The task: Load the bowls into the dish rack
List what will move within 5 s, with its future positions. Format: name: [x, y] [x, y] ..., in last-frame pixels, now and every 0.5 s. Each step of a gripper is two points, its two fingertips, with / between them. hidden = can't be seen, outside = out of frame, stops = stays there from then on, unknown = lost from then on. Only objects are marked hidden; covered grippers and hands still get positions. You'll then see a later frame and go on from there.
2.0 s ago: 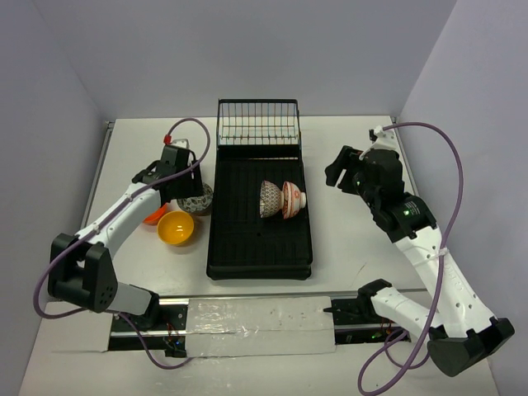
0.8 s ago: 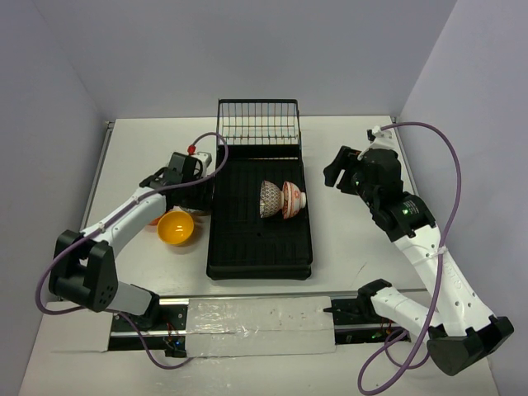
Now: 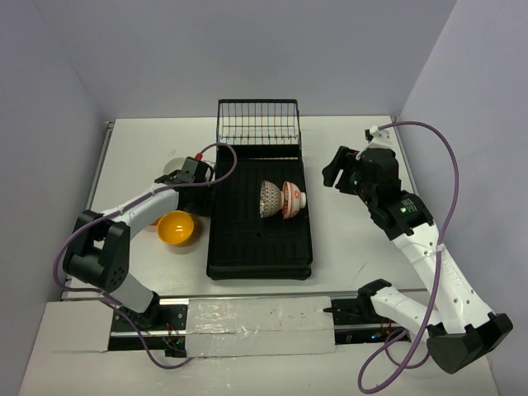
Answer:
pink patterned bowl: [196, 200] [194, 200] [190, 204] [188, 206] [187, 200] [188, 193] [201, 179] [227, 184] [240, 195] [243, 201] [248, 201]
yellow bowl: [176, 228] [175, 229] [173, 236] [172, 240] stops
robot's left gripper: [192, 210]/[208, 214] [199, 211]/[206, 212] [203, 210]/[205, 210] [204, 209]/[205, 209] [209, 202]/[210, 203] [201, 189]/[202, 189] [210, 178]/[211, 178] [231, 185]/[232, 185] [244, 193]/[244, 193] [247, 197]/[247, 197] [250, 198]/[250, 198]

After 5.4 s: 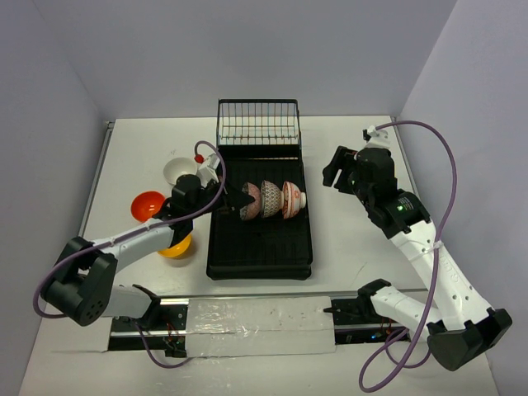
robot's left gripper: [253, 198]/[254, 198] [255, 197]/[255, 196] [256, 196]/[256, 196] [257, 197]/[257, 196] [255, 197]/[256, 197] [249, 200]/[250, 200] [242, 203]/[252, 201] [234, 204]/[248, 201] [209, 184]/[228, 179] [174, 207]/[196, 195] [175, 238]/[196, 225]

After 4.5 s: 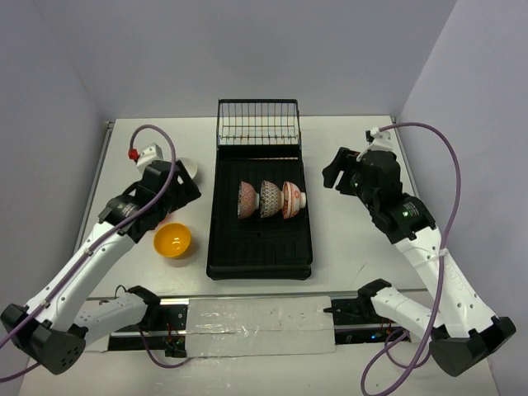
yellow bowl: [172, 240] [172, 240] [173, 240] [177, 240] [175, 239] [180, 219] [234, 219] [269, 225] [289, 231] [301, 237] [304, 238]
robot's left gripper: [173, 199]/[196, 187] [174, 236]/[196, 223] [184, 241]/[202, 232] [193, 235]/[196, 234] [191, 230]/[193, 229] [194, 205]/[195, 205] [247, 214]/[248, 214] [281, 224]/[282, 224] [300, 229]/[301, 229] [310, 237]/[311, 237] [311, 235]/[312, 235]

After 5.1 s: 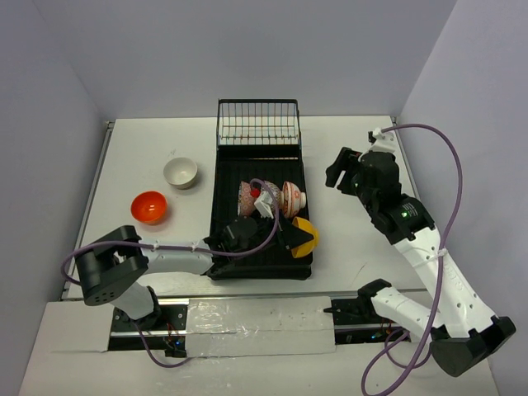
yellow bowl: [304, 238] [300, 239] [291, 238] [287, 238] stops
robot's left gripper: [311, 235]/[312, 235] [306, 237]/[306, 237] [297, 235]/[298, 235] [293, 236]/[294, 236] [288, 243]/[294, 242] [283, 244]/[291, 242] [260, 236]/[271, 233] [203, 216]/[216, 204] [155, 198]/[169, 179] [150, 195]/[161, 178] [150, 202]/[159, 185]
robot's right gripper: [328, 169]/[350, 174] [326, 170]/[348, 175] [325, 170]/[347, 175] [324, 170]/[346, 175] [322, 171]/[344, 176] [320, 172]/[341, 176] [318, 173]/[339, 177] stops

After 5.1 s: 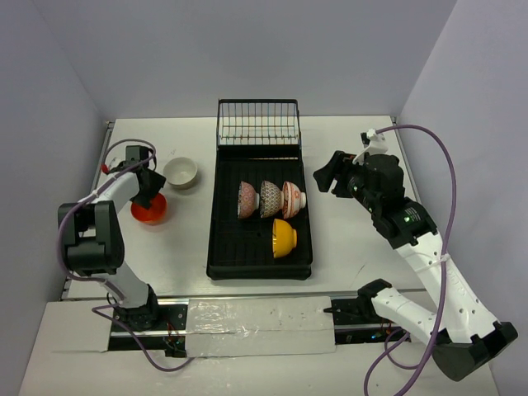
orange-red bowl: [148, 207] [149, 205] [151, 202] [152, 198] [173, 202] [210, 218] [242, 229] [258, 232] [261, 236] [264, 239] [266, 240]
robot's left gripper: [151, 204]/[160, 188] [157, 200]/[163, 190] [160, 185]/[160, 184] [158, 185]/[159, 183] [180, 192]/[181, 191] [211, 208]/[211, 208] [253, 228]/[254, 228] [266, 233]/[267, 233] [266, 237]/[267, 237] stops

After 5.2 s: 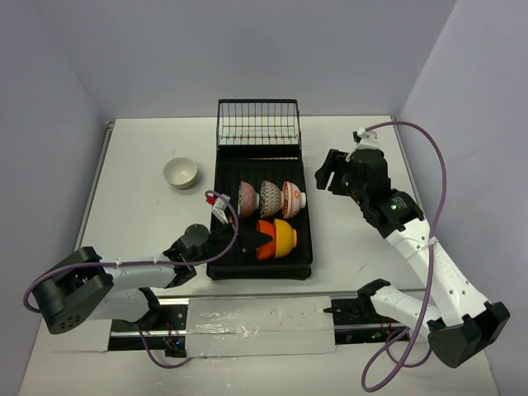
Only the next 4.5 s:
robot's left gripper: [270, 237]/[271, 237] [269, 234]/[269, 234] [265, 235]/[266, 235] [254, 242]/[260, 240] [249, 244]/[257, 242] [253, 243]/[261, 240] [256, 241]/[266, 239] [249, 240]/[261, 237] [214, 219]/[229, 213] [176, 178]/[197, 164]

